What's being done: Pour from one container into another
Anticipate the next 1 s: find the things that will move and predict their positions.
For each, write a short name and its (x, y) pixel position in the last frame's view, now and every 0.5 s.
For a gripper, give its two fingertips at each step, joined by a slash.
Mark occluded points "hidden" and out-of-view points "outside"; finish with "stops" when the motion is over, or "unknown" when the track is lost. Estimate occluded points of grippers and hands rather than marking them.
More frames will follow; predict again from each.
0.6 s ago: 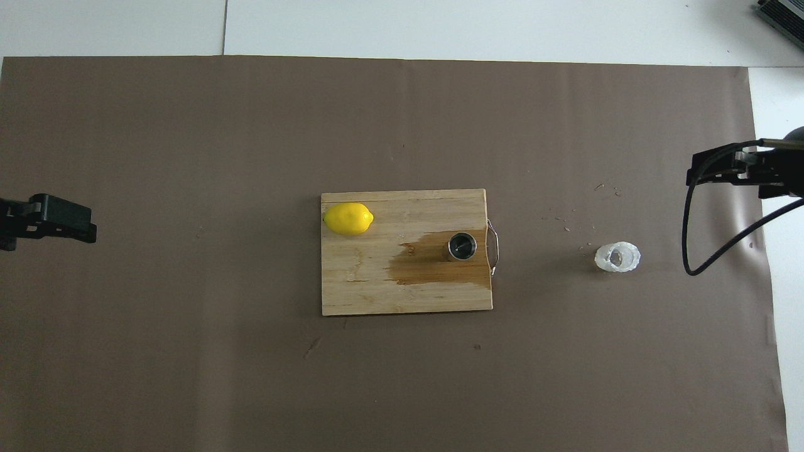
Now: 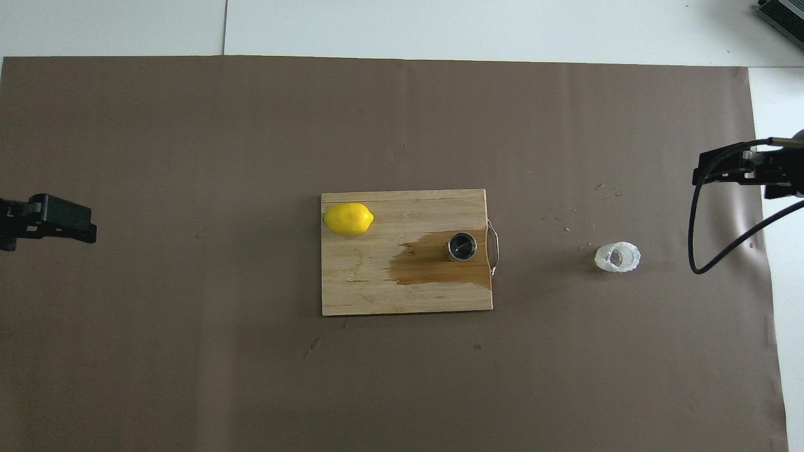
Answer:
robot's right gripper: (767, 188)/(699, 176) (759, 195)/(692, 186) (743, 200)/(676, 193)

